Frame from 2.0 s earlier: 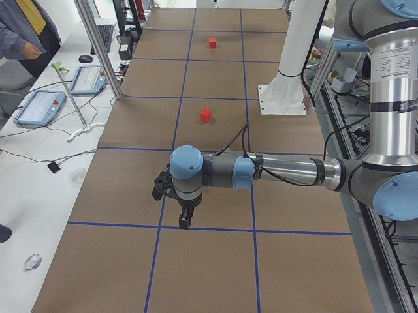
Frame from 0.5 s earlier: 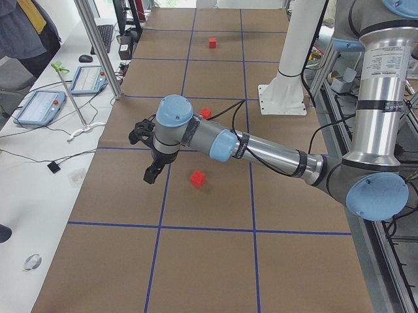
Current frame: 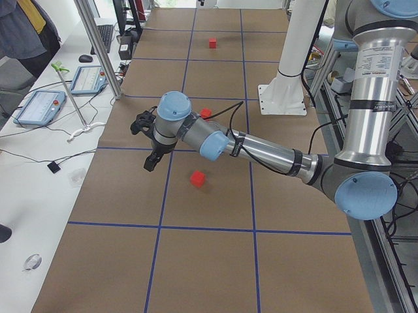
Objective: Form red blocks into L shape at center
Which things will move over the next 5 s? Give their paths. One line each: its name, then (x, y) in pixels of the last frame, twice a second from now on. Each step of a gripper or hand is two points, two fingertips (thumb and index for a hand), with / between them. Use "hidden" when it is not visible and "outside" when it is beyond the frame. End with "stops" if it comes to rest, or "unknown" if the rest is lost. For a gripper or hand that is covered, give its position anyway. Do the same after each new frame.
red block: (212, 43) (212, 43) (212, 43) (212, 43) (212, 43) (212, 43) (212, 43) (211, 43) (209, 43) (209, 57) (209, 73)
robot's left gripper: (151, 169)/(165, 152) (151, 163)/(165, 147) (150, 161)/(164, 144) (150, 159)/(164, 142) stops
robot's right gripper: (202, 7)/(199, 3) (202, 22)/(200, 18) (206, 38)/(205, 32) (211, 41)/(210, 35) (212, 43)/(211, 37) (212, 45)/(211, 39) (212, 48)/(210, 42) (211, 48)/(210, 44) (203, 49)/(202, 45) (200, 63)/(200, 59) (200, 84)/(202, 79)

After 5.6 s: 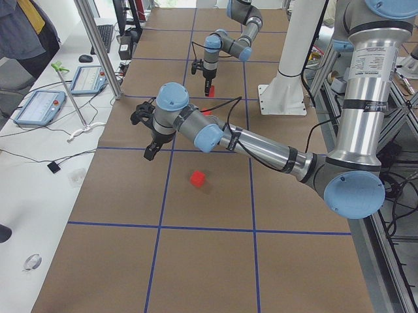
robot's left gripper: (151, 158)/(164, 141) (151, 159)/(165, 142) (151, 159)/(165, 142) (151, 159)/(165, 142) (151, 159)/(165, 142) (151, 153)/(164, 136) (165, 129)/(176, 114) (182, 115)/(191, 102) (189, 116)/(196, 104) (195, 114)/(201, 102) (202, 116)/(208, 105)
robot's right gripper: (208, 95)/(209, 90) (212, 97)/(213, 92) (213, 98)/(214, 93) (213, 99)/(214, 94) (212, 99)/(213, 90) (194, 77)/(196, 69) (176, 48)/(176, 41) (178, 30)/(177, 23) (181, 26)/(179, 20) stops

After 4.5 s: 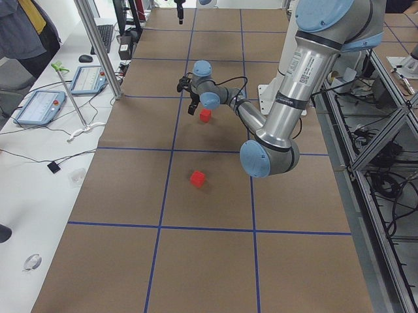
red block: (205, 115) (205, 115) (205, 115) (205, 115) (205, 115) (205, 115) (205, 115) (206, 108) (208, 101) (209, 95) (206, 89)
hand on the left: outside outside outside outside (9, 43)/(6, 48) (11, 43)/(11, 48) (24, 52)/(21, 56) (23, 58)/(21, 65) (21, 64)/(20, 73) (19, 70)/(20, 81) (16, 73)/(18, 81)
hand on the right: outside outside outside outside (39, 7)/(38, 12) (41, 9)/(39, 15) (42, 8)/(40, 14) (40, 21)/(40, 26) (37, 33)/(40, 38) (35, 45)/(40, 50) (32, 45)/(36, 50)
robot's left gripper: (194, 114)/(201, 102) (202, 116)/(208, 104) (203, 118)/(209, 107) (203, 118)/(209, 108) (202, 118)/(207, 108) (202, 119)/(207, 110) (203, 120)/(207, 111) (203, 121)/(207, 113) (205, 116)/(208, 110) (208, 100)/(210, 93) (207, 90)/(208, 84)

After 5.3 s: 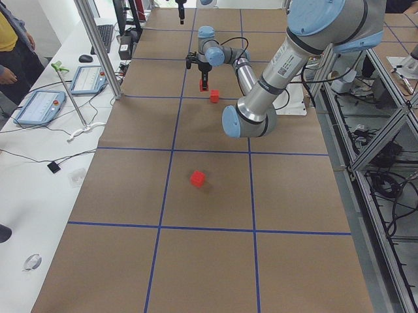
red block: (204, 85) (203, 86) (202, 87) (203, 88) (204, 90) (204, 92) (204, 93) stops
hand on the left: (14, 75)/(16, 81) (26, 60)/(26, 66) (32, 51)/(31, 56) stops
hand on the right: (31, 45)/(33, 50) (42, 36)/(45, 41) (50, 30)/(52, 34) stops
robot's left gripper: (204, 90)/(205, 84) (202, 92)/(202, 86) (203, 92)/(203, 86) (204, 93)/(205, 87) (203, 95)/(204, 90) (203, 97)/(204, 92) (204, 98)/(205, 92) stops

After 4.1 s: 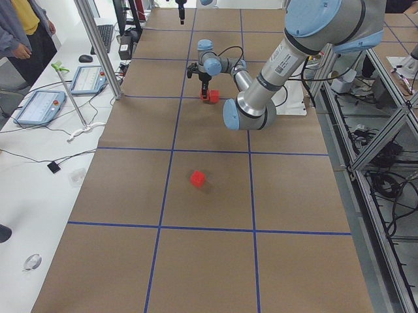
robot's left gripper: (205, 99)/(206, 94) (206, 99)/(207, 94) (206, 100)/(207, 94) (206, 100)/(207, 95) (206, 101)/(207, 95) (206, 101)/(207, 96) (206, 101)/(208, 96) (206, 101)/(208, 95) (206, 101)/(208, 92) (204, 93)/(206, 84) (199, 93)/(201, 83)

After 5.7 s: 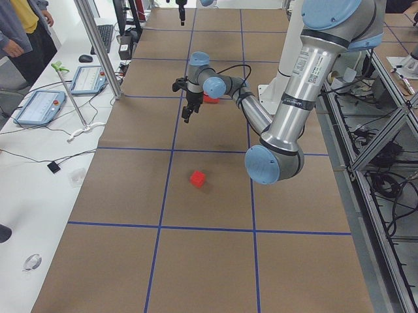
red block: (197, 179) (197, 179) (197, 179) (197, 179) (197, 179) (197, 179) (197, 179) (198, 178) (198, 177) (190, 160) (181, 139)
robot's left gripper: (186, 123)/(196, 114) (188, 135)/(199, 126) (190, 168)/(201, 155) (189, 181)/(197, 167) (189, 182)/(196, 167) (190, 181)/(198, 167) (193, 182)/(202, 168) (194, 185)/(203, 171) (195, 184)/(202, 174) (191, 174)/(197, 167) (175, 144)/(185, 141)

